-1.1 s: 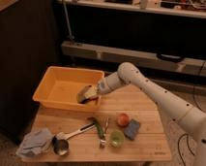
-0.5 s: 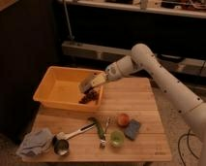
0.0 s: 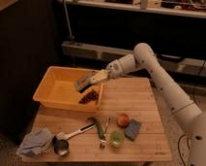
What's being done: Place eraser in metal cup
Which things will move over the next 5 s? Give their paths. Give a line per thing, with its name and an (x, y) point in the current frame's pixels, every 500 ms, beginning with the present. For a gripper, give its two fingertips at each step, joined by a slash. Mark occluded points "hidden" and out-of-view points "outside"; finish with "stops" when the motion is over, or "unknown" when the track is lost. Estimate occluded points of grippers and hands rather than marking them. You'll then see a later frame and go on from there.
wooden eraser with black felt: (85, 83) (78, 93) (71, 103) (69, 122) (64, 134) (59, 141) (60, 139) (59, 139) (53, 142) (53, 144) (54, 146)
robot's right gripper: (92, 84)/(92, 84) (89, 87)/(88, 87) (80, 105)/(80, 106) (79, 124)/(79, 125) (75, 135)/(75, 137) (70, 140)/(69, 141) (70, 136)/(69, 137) (69, 136)/(69, 137) (64, 138)/(64, 139) (65, 141)/(65, 142) (66, 143)/(65, 144)

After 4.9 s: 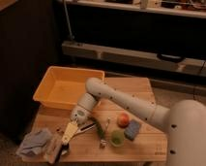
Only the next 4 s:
wooden eraser with black felt: (54, 146) (54, 147) (55, 147) (56, 146) (57, 145) (57, 145) (58, 145) (59, 146) (60, 146)
robot's right gripper: (65, 143)/(65, 144) (65, 143)/(65, 144) (65, 144)/(65, 144) (66, 144)/(66, 144) (68, 142)/(68, 143) (69, 143)/(68, 144) (72, 141)/(68, 144) stops

